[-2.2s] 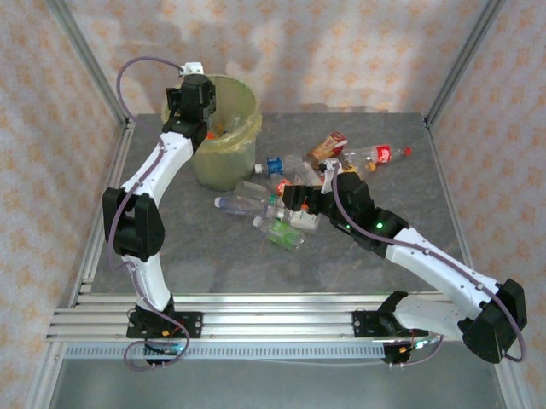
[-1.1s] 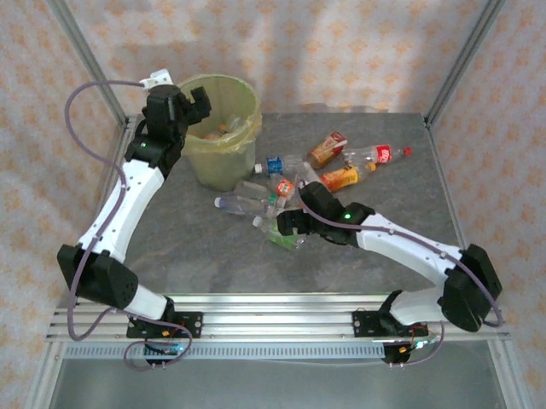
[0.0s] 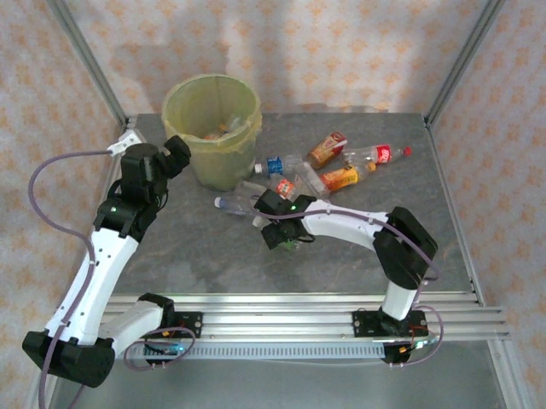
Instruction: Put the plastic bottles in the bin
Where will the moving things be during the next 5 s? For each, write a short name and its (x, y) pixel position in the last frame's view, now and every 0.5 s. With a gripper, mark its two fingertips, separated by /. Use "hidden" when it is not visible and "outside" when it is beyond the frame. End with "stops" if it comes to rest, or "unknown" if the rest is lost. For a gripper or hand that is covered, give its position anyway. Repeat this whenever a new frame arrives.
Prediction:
clear bottle with green label: (280, 233) (279, 234) (276, 238) (273, 238) (272, 221) (273, 202) (275, 186) (276, 181) (276, 180) (275, 179) (263, 155)
bluish water bottle with white cap: (245, 206) (245, 206) (245, 206) (243, 207) (240, 214) (238, 222) stops
robot's left gripper: (147, 163)/(175, 142) (149, 167)/(176, 146) (147, 167)/(174, 146) (146, 169)/(172, 146) (151, 168)/(177, 147) (183, 162)/(210, 147) (228, 151)/(251, 147) (252, 151)/(270, 153) (271, 152)/(284, 155) (275, 153)/(281, 154) (265, 132)/(272, 134)
robot's right gripper: (274, 238)/(296, 227) (273, 244)/(294, 232) (275, 250)/(295, 238) (278, 249)/(288, 242) (275, 236)/(285, 230) (277, 218)/(288, 212) (273, 202)/(285, 197) (274, 199)/(286, 194) (273, 197)/(284, 192) (272, 195)/(284, 190) (262, 199)/(294, 186)

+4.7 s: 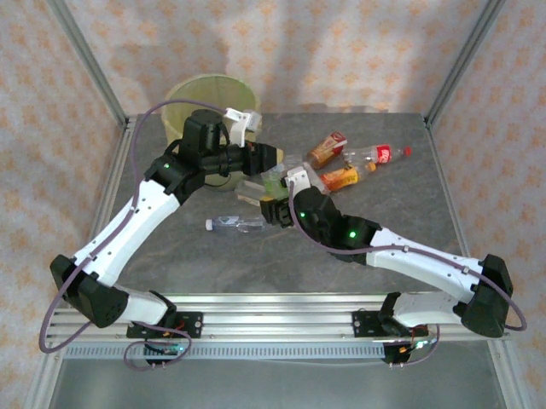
clear bottle with green label: (275, 178) (255, 140) (201, 99) (199, 102) (202, 115) (206, 121) (211, 125) stops
robot's left gripper: (274, 152)/(281, 154) (249, 110)/(258, 112) (180, 68)/(192, 67) (178, 71)/(189, 70) (185, 85)/(195, 84) (185, 94)/(207, 93) (175, 90)/(209, 88) (149, 107)/(184, 94) (135, 161)/(164, 140) (129, 182)/(156, 159) (128, 185)/(156, 161)
robot's right gripper: (266, 198)/(290, 188) (263, 198)/(295, 186) (268, 196)/(301, 185) (272, 194)/(305, 185) (276, 192)/(309, 184) (277, 193)/(311, 186) (275, 196)/(309, 189) (258, 201)/(290, 189) (242, 223)/(267, 204) (234, 233)/(255, 210) (236, 236)/(254, 215)

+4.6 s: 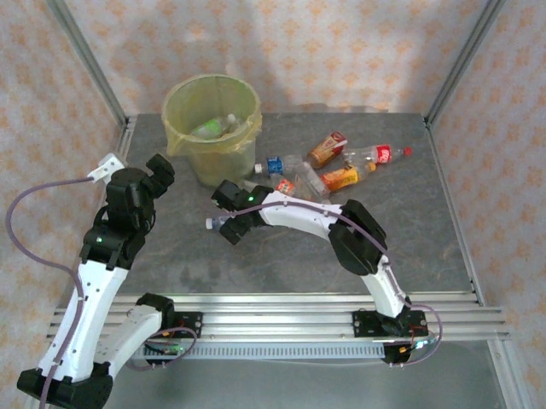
bluish water bottle with white cap: (238, 223) (239, 225) (239, 227) (240, 228) (247, 199) (265, 176) (275, 166) (280, 163) (278, 159) (257, 148) (217, 118)
robot's left gripper: (128, 183)/(156, 160) (128, 185)/(156, 161) (128, 185)/(155, 161) (127, 185)/(155, 161) (134, 183)/(162, 162) (165, 168)/(191, 151) (235, 147)/(262, 142) (265, 145)/(292, 144) (281, 148)/(294, 148) (254, 133)/(271, 135) (189, 83)/(210, 82)
robot's right gripper: (233, 233)/(253, 211) (237, 239)/(254, 218) (239, 243)/(255, 227) (246, 242)/(256, 232) (253, 219)/(264, 210) (269, 198)/(282, 191) (273, 190)/(286, 184) (276, 186)/(290, 181) (275, 185)/(289, 180) (265, 187)/(297, 176) (268, 187)/(301, 177)

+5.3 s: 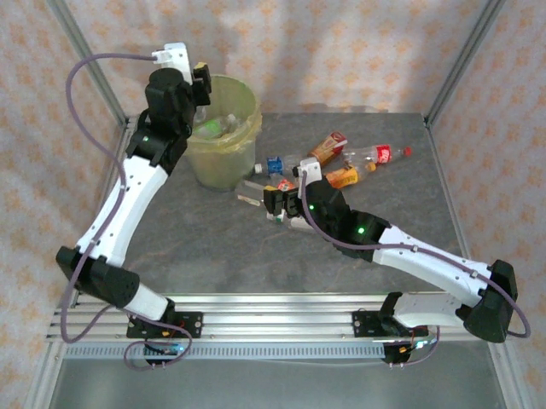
bluish water bottle with white cap: (195, 95) (198, 106) (203, 119) (212, 129) (217, 134) stops
square bottle with white label: (294, 218) (294, 218) (294, 218) (294, 218) (294, 218) (294, 218) (294, 218) (294, 218) (294, 219) (297, 230) (298, 232)
robot's left gripper: (176, 67)/(197, 66) (179, 85)/(197, 84) (183, 105)/(200, 105) (173, 107)/(200, 108) (170, 100)/(197, 99) (160, 96)/(191, 90) (154, 137)/(188, 124) (174, 157)/(202, 143) (184, 162)/(212, 148) stops
robot's right gripper: (270, 187)/(303, 178) (273, 186)/(306, 179) (276, 186)/(309, 179) (279, 183)/(313, 177) (280, 182)/(315, 178) (279, 183)/(313, 178) (281, 207)/(311, 195) (281, 218)/(308, 204) (282, 217)/(308, 205) (284, 233)/(310, 221) (289, 240)/(316, 231)

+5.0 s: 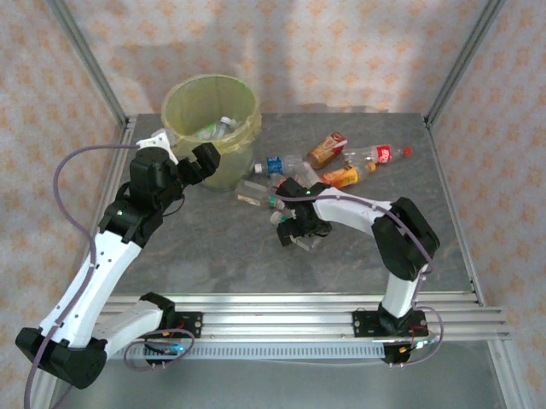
square bottle with white label: (298, 232) (298, 229) (297, 219) (296, 192) (297, 174) (296, 170) (295, 170) (278, 149) (244, 116) (213, 104) (206, 117)
robot's left gripper: (185, 161)/(212, 148) (184, 161)/(212, 147) (184, 160)/(211, 147) (205, 157)/(233, 146) (258, 159)/(286, 155) (280, 157)/(302, 154) (291, 153)/(301, 152) (278, 137)/(289, 138) (224, 82)/(238, 81) (196, 78)/(209, 77) (193, 95)/(206, 95)
robot's right gripper: (289, 241)/(316, 231) (293, 246)/(316, 238) (294, 234)/(309, 229) (293, 213)/(308, 208) (289, 193)/(304, 188) (287, 191)/(302, 187) (286, 191)/(301, 186) (282, 192)/(309, 183) (291, 190)/(319, 183) (295, 189)/(325, 185) (286, 192)/(317, 189)

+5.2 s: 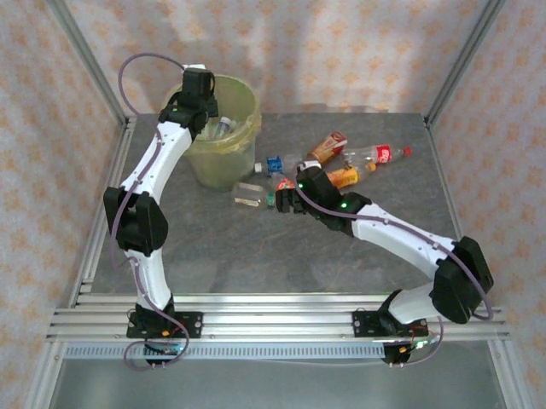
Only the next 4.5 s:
robot's left gripper: (190, 99)/(203, 98) (178, 93)/(199, 92) (158, 84)/(194, 78) (152, 136)/(183, 118) (144, 185)/(168, 162) (155, 199)/(177, 176) (158, 202)/(180, 178) (161, 203)/(183, 180) (162, 202)/(184, 179) (167, 202)/(189, 178)
robot's right gripper: (283, 196)/(314, 192) (282, 198)/(312, 193) (277, 202)/(304, 197) (268, 201)/(293, 193) (259, 201)/(280, 192) (253, 201)/(274, 191) (255, 211)/(275, 201) (256, 218)/(275, 210) (256, 215)/(270, 210) (265, 218)/(275, 214)

